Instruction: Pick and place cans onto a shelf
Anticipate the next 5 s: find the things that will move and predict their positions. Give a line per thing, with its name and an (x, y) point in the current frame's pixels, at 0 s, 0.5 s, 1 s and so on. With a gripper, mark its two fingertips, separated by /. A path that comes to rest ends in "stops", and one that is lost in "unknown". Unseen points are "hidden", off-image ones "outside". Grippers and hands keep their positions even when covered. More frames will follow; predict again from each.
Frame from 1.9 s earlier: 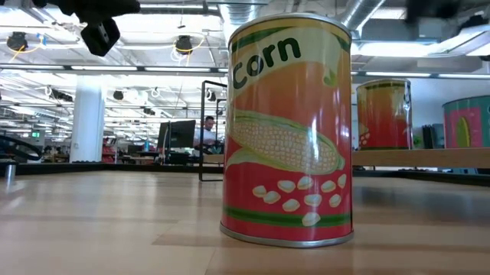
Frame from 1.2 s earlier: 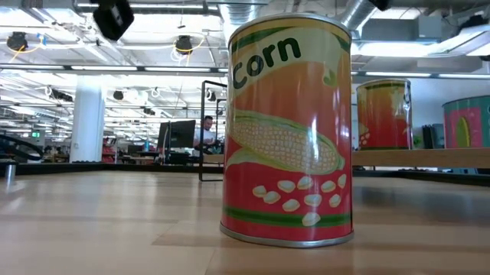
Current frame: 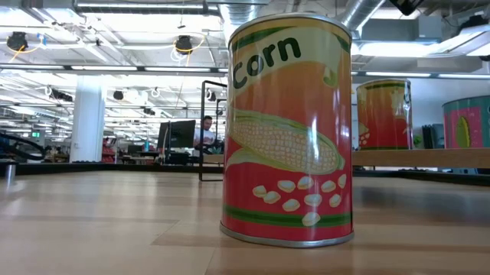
red and yellow corn can: (289, 131) (291, 131) (256, 131) (248, 83) (297, 46) (298, 44) (249, 81) (206, 132) (207, 141) stops
robot's left gripper: outside (269, 10)/outside (254, 31)/(252, 29) (243, 7)/(243, 7) outside outside (249, 36)/(249, 36) (219, 86)/(219, 86) (227, 51)/(232, 42) outside (199, 6)/(199, 6)

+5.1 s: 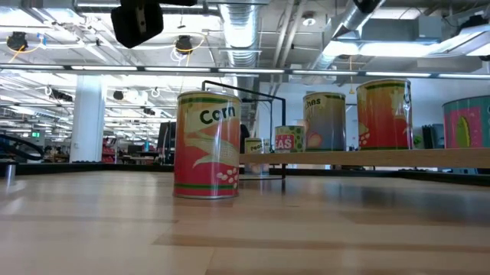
red and yellow corn can: (207, 145) (207, 145) (207, 145) (219, 146) (227, 147) (227, 147) (227, 147) (239, 134) (250, 121) (296, 112) (365, 105)
robot's left gripper: (196, 2)/(196, 2) (140, 62)/(140, 62) (151, 85)/(151, 85) (192, 101)/(192, 101) (187, 48)/(187, 48) (177, 37)/(177, 37) (175, 42)/(175, 42) stops
robot's right gripper: outside outside outside (274, 46)/(275, 61) (251, 68)/(248, 80) (247, 96)/(243, 98) (251, 104)/(247, 106) (255, 112)/(253, 113) (256, 103)/(256, 103) (308, 61)/(308, 61) (351, 68)/(351, 68)

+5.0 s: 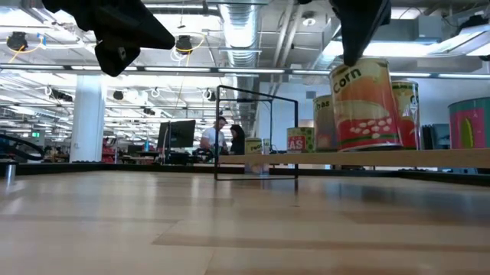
red and yellow corn can: (365, 105) (364, 105) (354, 109) stops
robot's left gripper: (173, 44)/(173, 44) (173, 44)/(173, 44) (173, 44)/(173, 44) (177, 49)/(177, 49) (188, 55)/(188, 55) (192, 59)/(192, 59) (148, 40)/(148, 40) outside outside outside outside
robot's right gripper: (351, 68)/(351, 68) (348, 70)/(349, 70) (341, 71)/(345, 74) (333, 21)/(334, 21) outside outside outside outside (340, 4)/(340, 5) stops

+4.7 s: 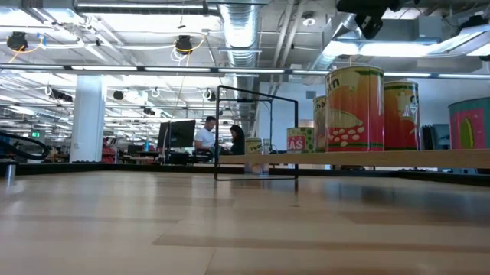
teal and white sliced carrots can: hidden hidden hidden (104, 152) (193, 163) (199, 165) (199, 165) (199, 165) (199, 165) (210, 160) (249, 104)
robot's left gripper: outside outside outside (137, 135)/(137, 134) (206, 144)/(210, 143) (208, 95)/(213, 91) (186, 104)/(186, 102) (185, 124)/(184, 121) (191, 135)/(189, 134) (214, 150)/(212, 151) (256, 68)/(256, 68)
robot's right gripper: (338, 5)/(338, 6) (336, 3)/(336, 3) (331, 4)/(331, 5) outside outside outside (327, 1)/(327, 2) (347, 16)/(347, 16) (351, 14)/(351, 15) (350, 16)/(350, 16) (352, 20)/(352, 20)

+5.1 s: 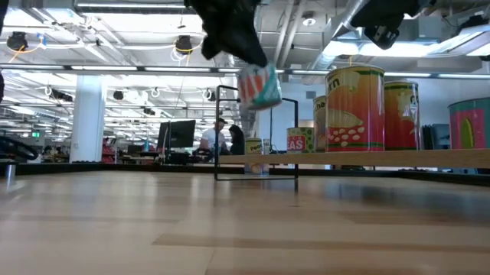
teal and white sliced carrots can: (260, 87) (265, 128) (266, 112) (282, 99) (274, 128) (274, 120) (269, 125) (270, 135) (275, 136) stops
robot's left gripper: (264, 67)/(264, 67) (273, 109)/(273, 109) (275, 93)/(275, 93) (275, 83)/(275, 83) (267, 106)/(267, 106) (265, 110)/(265, 110) (255, 102)/(255, 102) (265, 116)/(265, 116) (268, 119)/(268, 119) (267, 122)/(266, 122) (269, 126)/(265, 127)
robot's right gripper: (353, 21)/(353, 21) (355, 24)/(355, 24) (356, 25)/(355, 25) (358, 22)/(358, 23) (366, 14)/(365, 15) stops

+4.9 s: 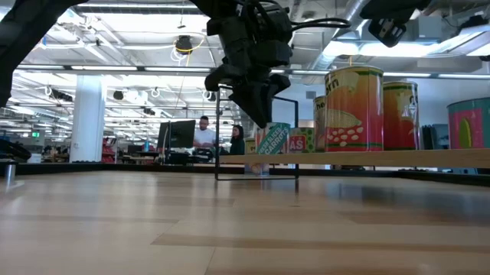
robot's left gripper: (267, 127)/(263, 127) (276, 124)/(272, 125) (280, 96)/(276, 95) (307, 3)/(307, 3) outside outside outside outside outside stops
robot's right gripper: (363, 11)/(363, 12) (363, 11)/(363, 12) (363, 11)/(363, 12) (369, 5)/(368, 5) outside outside outside outside outside outside outside

